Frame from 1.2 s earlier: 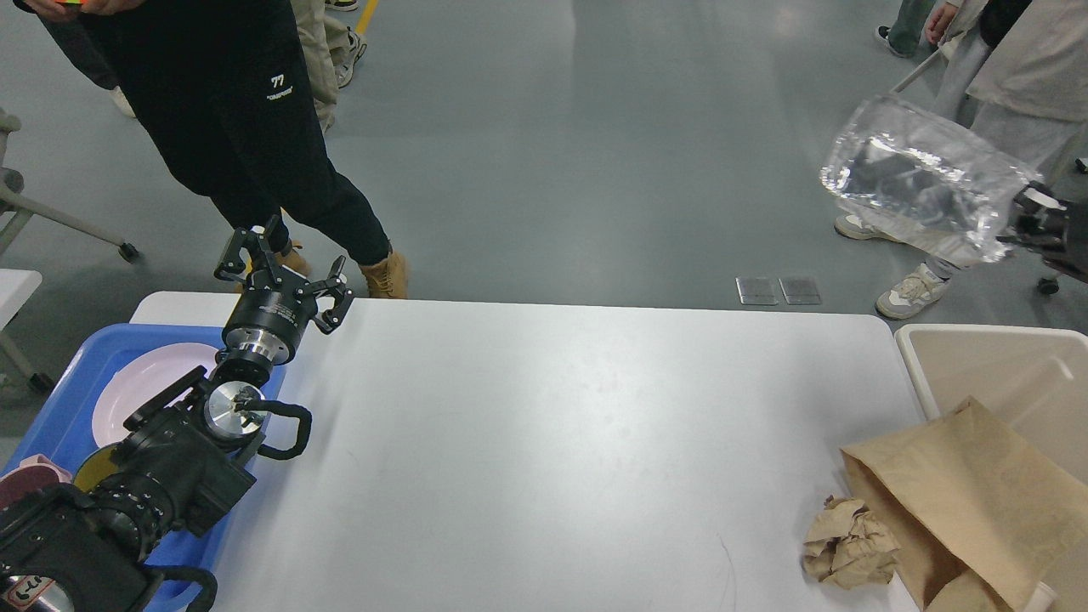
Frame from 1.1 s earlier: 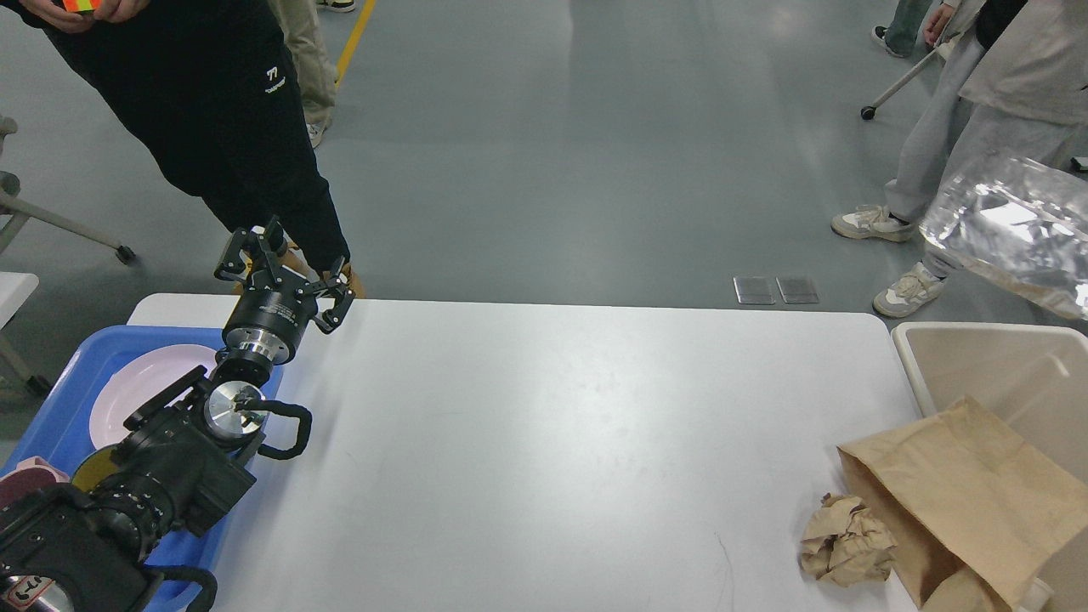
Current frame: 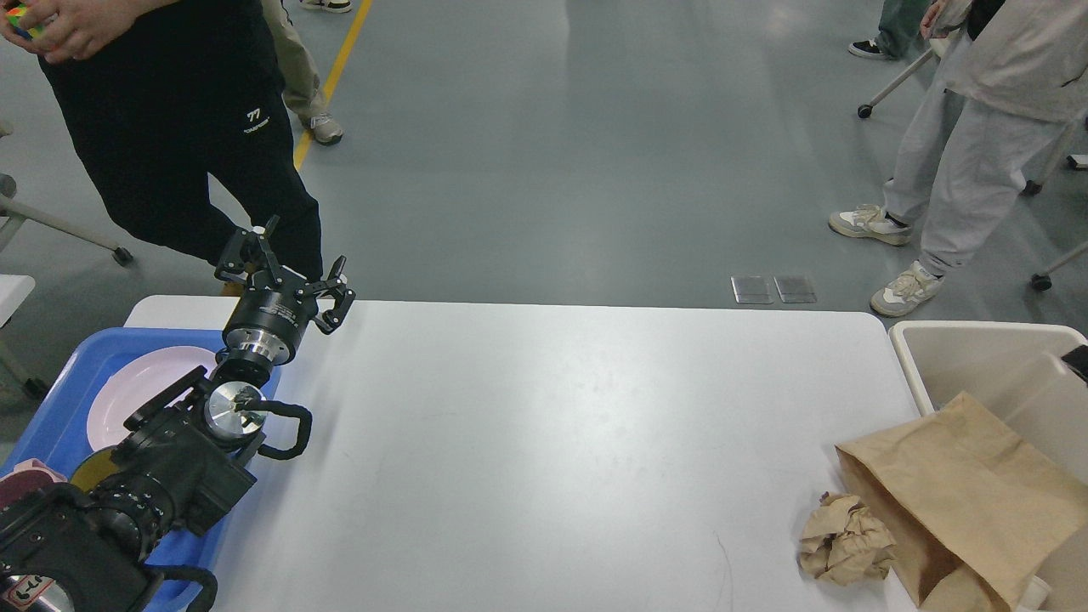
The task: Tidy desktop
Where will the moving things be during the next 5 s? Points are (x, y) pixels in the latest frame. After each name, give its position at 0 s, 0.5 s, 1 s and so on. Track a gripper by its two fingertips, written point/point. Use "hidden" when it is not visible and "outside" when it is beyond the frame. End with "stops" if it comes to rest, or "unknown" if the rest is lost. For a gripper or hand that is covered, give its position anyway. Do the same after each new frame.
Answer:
flat brown paper bag: (971, 513) (971, 513) (971, 513) (971, 513) (971, 513) (968, 513) (968, 519) (973, 501) (983, 393) (1011, 273) (1073, 351)
right gripper: (1063, 357)/(1086, 384) (878, 283)/(930, 311) (789, 278)/(864, 312) (837, 353)/(918, 399) (963, 457)/(1040, 508) (1001, 496)/(1076, 551) (993, 518)/(1046, 552) (1016, 510)/(1039, 515) (1038, 402)/(1054, 405) (1049, 275)/(1064, 277) outside

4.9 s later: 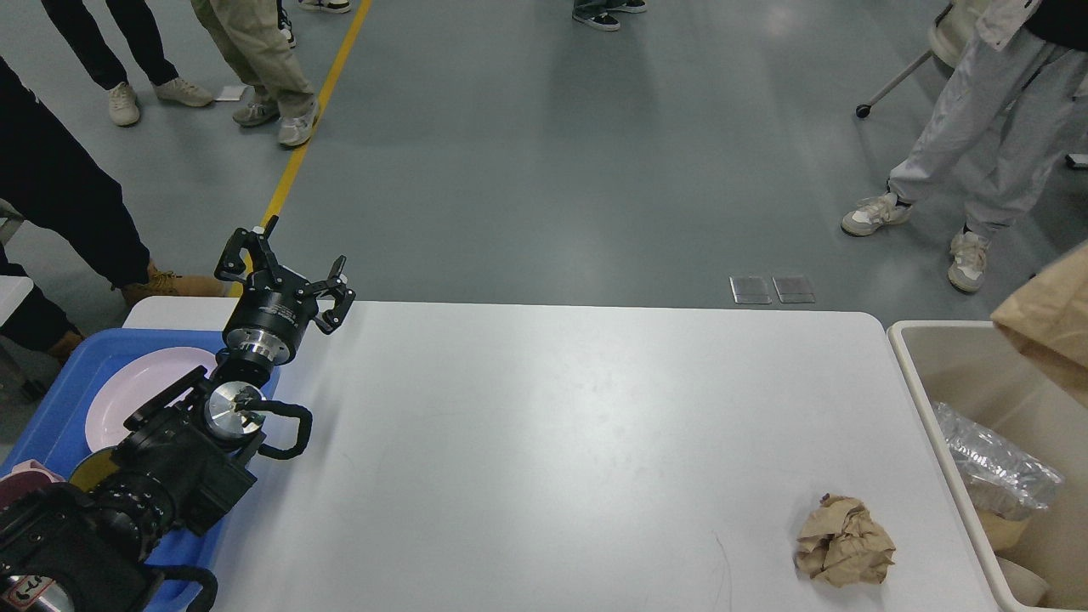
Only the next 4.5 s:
flat brown paper bag: (1081, 320) (1046, 454) (1042, 493) (1039, 524) stops
crumpled brown paper ball: (848, 542) (848, 542) (848, 542) (848, 542) (848, 542) (854, 543) (868, 538) (885, 460) (937, 270) (1067, 349)
right gripper: outside outside outside (781, 344)/(832, 348) (784, 470)/(871, 494) (818, 514)/(893, 540) (841, 516)/(903, 529) (872, 434)/(926, 452) (943, 237)/(987, 265) (1074, 319)/(1086, 339)

